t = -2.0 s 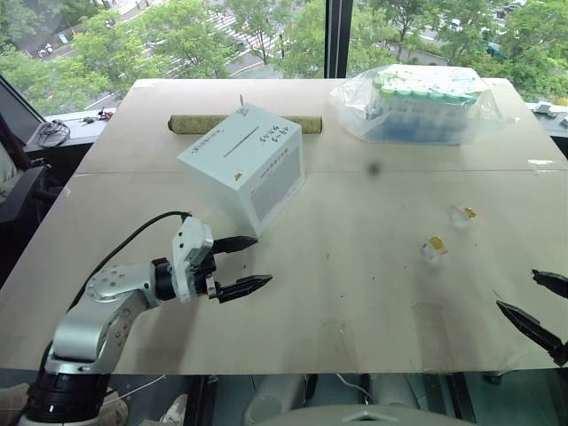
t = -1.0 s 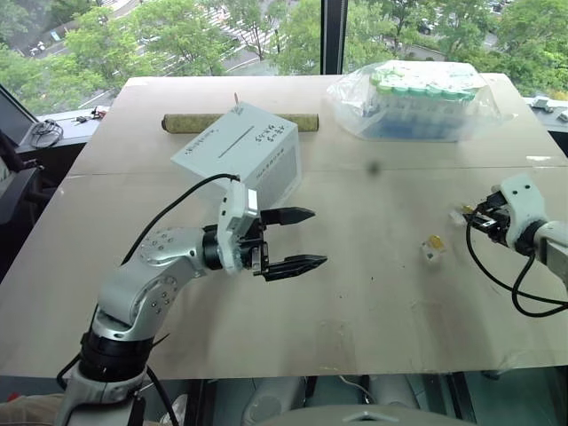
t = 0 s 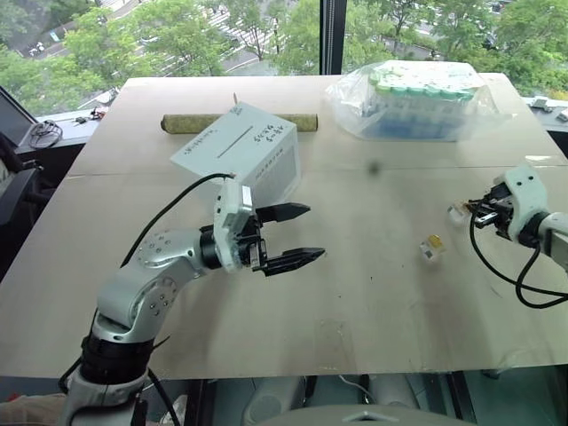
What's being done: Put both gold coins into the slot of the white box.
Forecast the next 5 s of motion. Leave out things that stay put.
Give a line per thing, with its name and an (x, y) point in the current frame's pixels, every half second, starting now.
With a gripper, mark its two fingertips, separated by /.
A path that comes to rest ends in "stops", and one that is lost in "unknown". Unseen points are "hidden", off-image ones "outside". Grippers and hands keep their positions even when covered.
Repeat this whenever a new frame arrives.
left gripper: (311, 208)/(326, 250) (320, 196)/(335, 234) (323, 200)/(337, 238) (322, 202)/(336, 241) (320, 204)/(335, 243) (320, 207)/(334, 246) (319, 209)/(333, 249) (319, 209)/(333, 249) (319, 209)/(333, 249) (321, 207)/(335, 246) (324, 202)/(338, 241)

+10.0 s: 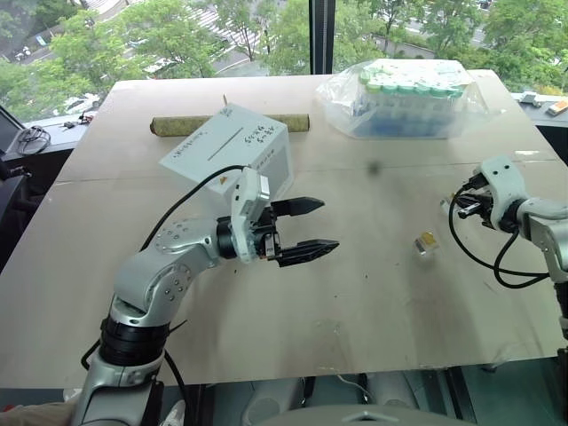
gold coin: (456, 199) (455, 195) (456, 193) (456, 176) (391, 182) (378, 190) (378, 190) (378, 190) (377, 186) (371, 191) (367, 191)
left gripper: (325, 203)/(339, 243) (325, 203)/(339, 243) (326, 203)/(341, 243) (334, 195)/(349, 234) (359, 177)/(364, 196) (370, 172)/(373, 192) (385, 177)/(389, 191) (383, 180)/(387, 193) (358, 186)/(359, 200) (359, 186)/(360, 199) (362, 184)/(364, 196)
right gripper: (457, 196)/(453, 200) (457, 193)/(453, 197) (458, 193)/(455, 196) (458, 176)/(454, 179) (395, 179)/(391, 186) (382, 186)/(379, 194) (381, 186)/(378, 194) (382, 185)/(378, 195) (382, 183)/(379, 192) (377, 187)/(373, 195) (372, 187)/(368, 196)

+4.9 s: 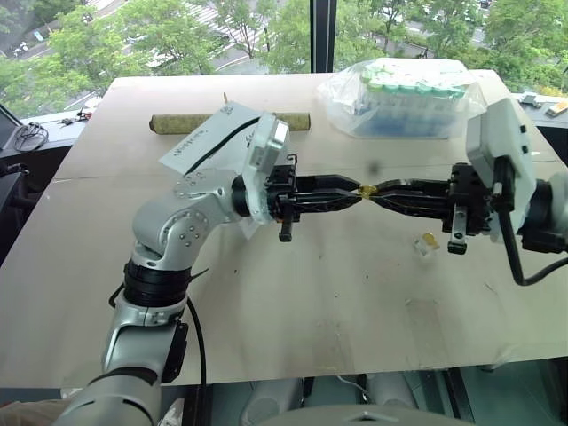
gold coin: (367, 192) (366, 189) (365, 185) (364, 185) (368, 186) (370, 187) (280, 103) (229, 95) (226, 124) (228, 135) (221, 131)
left gripper: (361, 185)/(363, 197) (364, 180)/(366, 193) (361, 183)/(364, 190) (361, 183)/(363, 189) (364, 184)/(366, 190) (366, 185)/(368, 190) (278, 101)/(280, 106) (227, 93)/(229, 97) (225, 122)/(226, 125) (227, 135)/(229, 138) (222, 133)/(224, 137)
right gripper: (373, 187)/(368, 196) (371, 185)/(366, 195) (369, 182)/(363, 192) (369, 181)/(363, 191) (365, 171)/(359, 195) (374, 168)/(365, 203) (400, 164)/(388, 203) (420, 152)/(407, 191) (423, 146)/(409, 187) (422, 146)/(408, 187) (418, 151)/(405, 191)

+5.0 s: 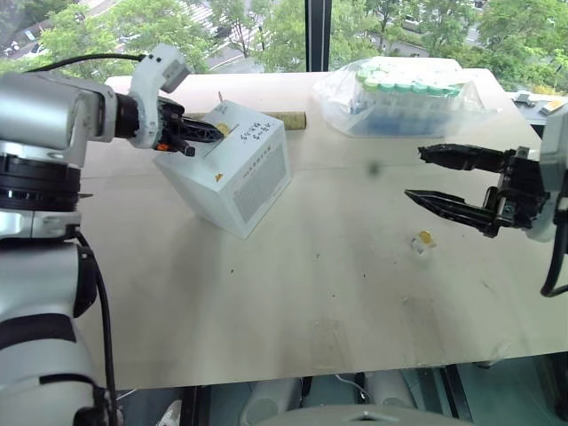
gold coin: (425, 237) (425, 237) hidden hidden hidden (425, 237) (425, 237) (425, 235) (401, 202) (371, 185) (364, 185)
left gripper: (222, 133)/(224, 137) (225, 132)/(227, 136) (257, 145)/(260, 159) (289, 157)/(294, 182) (308, 203)/(312, 238) (318, 230)/(324, 266) (315, 233)/(322, 268) (313, 233)/(319, 268) (333, 209)/(337, 229) (355, 192)/(360, 203) (362, 184)/(367, 194)
right gripper: (418, 151)/(405, 191) (417, 152)/(403, 193) (419, 170)/(397, 209) (421, 188)/(391, 224) (429, 214)/(409, 231) (428, 231)/(420, 236) (427, 232)/(421, 236) (424, 232)/(421, 235) (401, 196)/(398, 202) (372, 175)/(370, 183) (364, 175)/(362, 183)

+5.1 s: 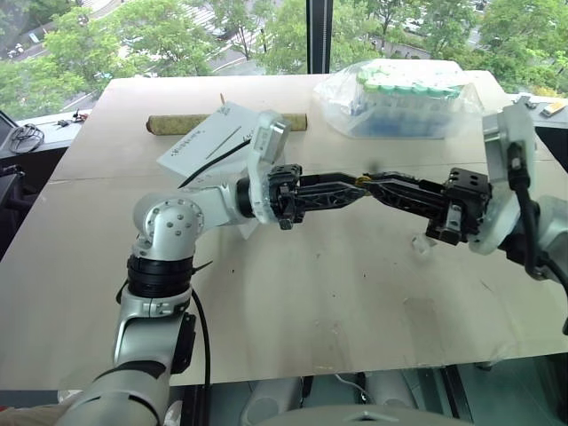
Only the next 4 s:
gold coin: (364, 185) (365, 185) (357, 165) (324, 132) (229, 102) (214, 116) (218, 137) (219, 138) hidden
left gripper: (363, 182)/(367, 192) (363, 183)/(367, 188) (354, 165)/(357, 169) (321, 134)/(324, 138) (228, 103)/(230, 107) (214, 116)/(215, 120) (216, 136)/(218, 139) (229, 131)/(233, 137) (270, 97)/(281, 113)
right gripper: (364, 175)/(362, 183) (366, 173)/(364, 182) (383, 165)/(367, 195) (406, 157)/(383, 200) (420, 161)/(402, 218) (438, 145)/(417, 210) (442, 139)/(418, 206) (444, 144)/(418, 206) (447, 164)/(416, 209)

